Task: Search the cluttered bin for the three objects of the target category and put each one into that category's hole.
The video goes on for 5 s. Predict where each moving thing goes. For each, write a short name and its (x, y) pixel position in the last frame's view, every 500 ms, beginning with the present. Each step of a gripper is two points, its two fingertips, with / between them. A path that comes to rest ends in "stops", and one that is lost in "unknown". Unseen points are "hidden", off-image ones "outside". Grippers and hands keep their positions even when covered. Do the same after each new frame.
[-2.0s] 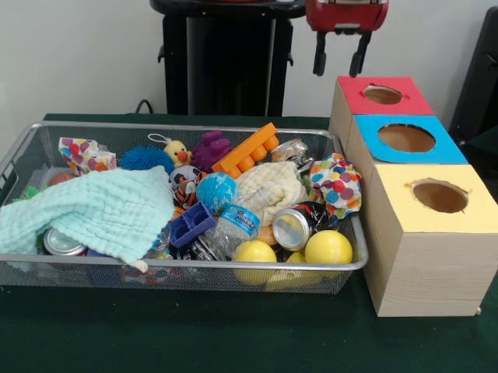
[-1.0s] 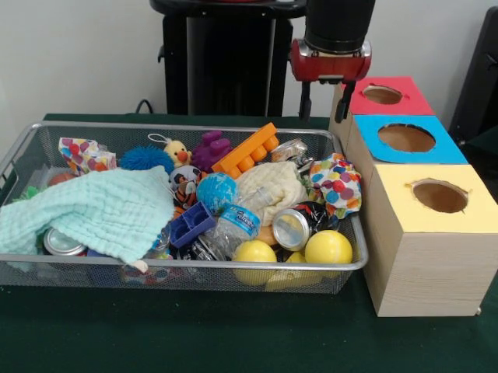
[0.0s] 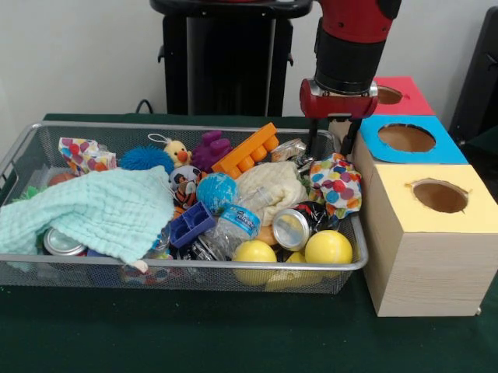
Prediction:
crumpled polka-dot paper: (337, 185) (335, 187) (337, 188) (339, 189) (340, 196) (341, 204) (340, 205) stops
gripper: (337, 155)/(313, 155) (336, 167)/(311, 168) (338, 168)/(313, 169) (341, 168)/(316, 169) (346, 176)/(321, 177) (354, 189)/(327, 189) (355, 197)/(328, 197) (353, 203)/(326, 204) (351, 213)/(324, 214) stops

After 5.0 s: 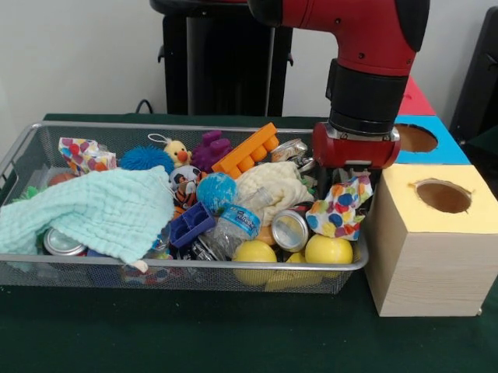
crumpled polka-dot paper: (339, 208) (345, 208) (351, 207) (352, 207) (346, 213) (348, 215) (349, 213) (358, 186) (373, 144) (408, 131) (443, 133)
gripper: (354, 212)/(326, 212) (359, 203)/(331, 203) (366, 191)/(337, 190) (367, 191)/(337, 190) (359, 213)/(330, 213) (344, 219)/(344, 219) (344, 219)/(344, 219) (350, 190)/(350, 190) (364, 143)/(364, 143) (393, 131)/(393, 131) (441, 132)/(441, 132)

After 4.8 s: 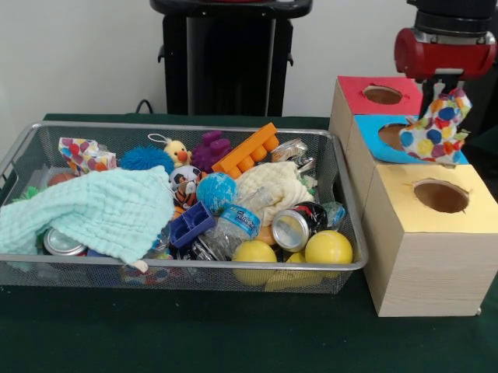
crumpled polka-dot paper: (437, 130) (455, 140) (455, 156) (459, 175) (456, 189) (448, 198) (441, 199) (440, 195) (439, 191) (439, 184) (442, 178)
gripper: (423, 131)/(423, 131) (451, 137)/(451, 137) (444, 160)/(444, 160) (446, 173)/(446, 173) (448, 195)/(448, 195) (431, 202)/(431, 202) (428, 204)/(428, 204) (428, 202)/(428, 202) (423, 197)/(423, 197) (423, 188)/(423, 188) (424, 181)/(424, 181)

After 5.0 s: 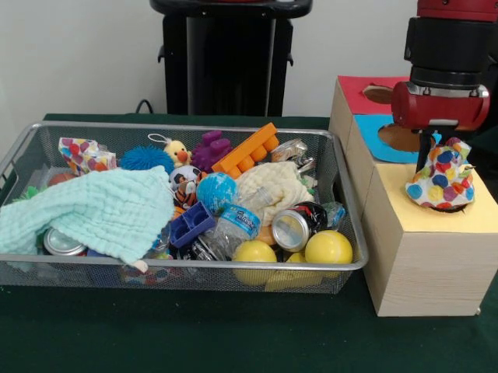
crumpled polka-dot paper: (442, 178) (443, 181) (443, 188) (443, 192) (443, 194) (444, 195) (444, 196) (444, 196) (443, 192) (445, 184) (447, 180)
gripper: (424, 181)/(424, 181) (424, 186)/(424, 186) (421, 209)/(421, 209) (423, 220)/(423, 220) (425, 228)/(425, 228) (425, 228)/(425, 228) (435, 231)/(423, 231) (438, 235)/(419, 234) (437, 232)/(419, 231) (437, 191)/(418, 190) (427, 172)/(400, 171)

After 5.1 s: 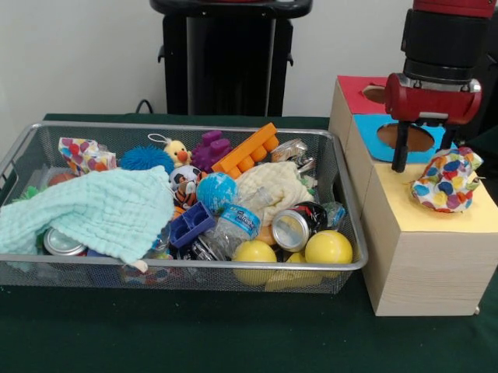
gripper: (427, 172)/(400, 171) (425, 171)/(395, 169) (424, 137)/(394, 135) (433, 89)/(402, 87) (457, 91)/(428, 90) (472, 105)/(472, 105) (484, 136)/(484, 136) (470, 152)/(470, 152) (465, 163)/(465, 163) (465, 170)/(465, 170) (448, 173)/(448, 173)

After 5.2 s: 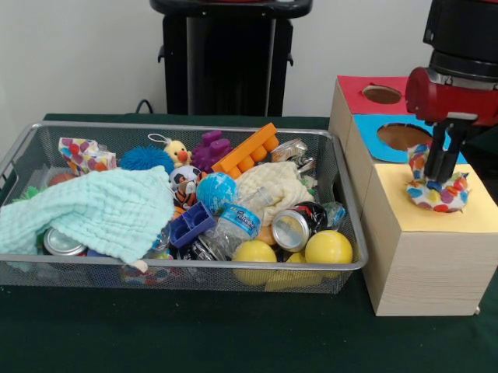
crumpled polka-dot paper: (437, 181) (437, 183) (439, 187) (437, 197) hidden hidden (437, 207) stops
gripper: (435, 176)/(435, 176) (430, 180)/(430, 180) (433, 191)/(433, 191) (426, 213)/(426, 213) (421, 231)/(421, 231) (426, 202)/(426, 202) (442, 113)/(442, 113) (457, 87)/(449, 87) (425, 93)/(388, 90) (332, 112)/(292, 109) (237, 129)/(198, 125)

